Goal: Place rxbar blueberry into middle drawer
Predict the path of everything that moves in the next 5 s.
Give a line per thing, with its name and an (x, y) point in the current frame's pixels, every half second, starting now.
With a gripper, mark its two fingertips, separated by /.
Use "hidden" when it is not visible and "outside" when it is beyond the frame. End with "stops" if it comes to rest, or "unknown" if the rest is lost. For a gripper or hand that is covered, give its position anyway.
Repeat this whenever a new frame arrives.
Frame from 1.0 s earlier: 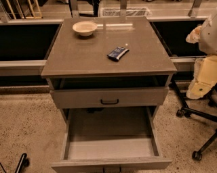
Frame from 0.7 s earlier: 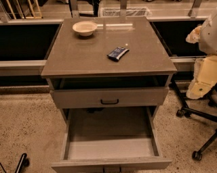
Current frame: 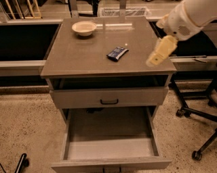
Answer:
blue rxbar snack bar: (118, 54) (118, 54) (118, 54) (118, 54) (118, 54) (118, 53) (118, 51) (123, 49) (124, 58) (126, 62) (122, 80)
robot gripper with yellow fingers: (150, 65)/(149, 58) (130, 59)/(130, 53) (119, 57)/(120, 52) (113, 58)/(113, 52) (110, 59)/(110, 53) (110, 58)/(111, 52) (112, 55)/(113, 50) (118, 55)/(120, 45) (119, 67)/(125, 48) (120, 71)/(126, 52) (118, 89)/(120, 71)

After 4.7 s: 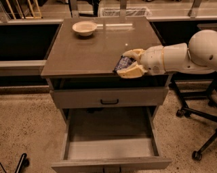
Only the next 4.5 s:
blue rxbar snack bar: (125, 65) (121, 88) (120, 98) (123, 107) (136, 127) (139, 132) (138, 133) (126, 135) (121, 137) (119, 137)
robot gripper with yellow fingers: (119, 73)/(124, 54) (118, 97)/(118, 79) (118, 107)/(115, 89) (123, 116)/(119, 98) (134, 136)/(131, 118) (138, 141)/(134, 123) (137, 142)/(134, 125) (125, 143)/(124, 127) (118, 143)/(119, 128) (116, 144)/(117, 129)

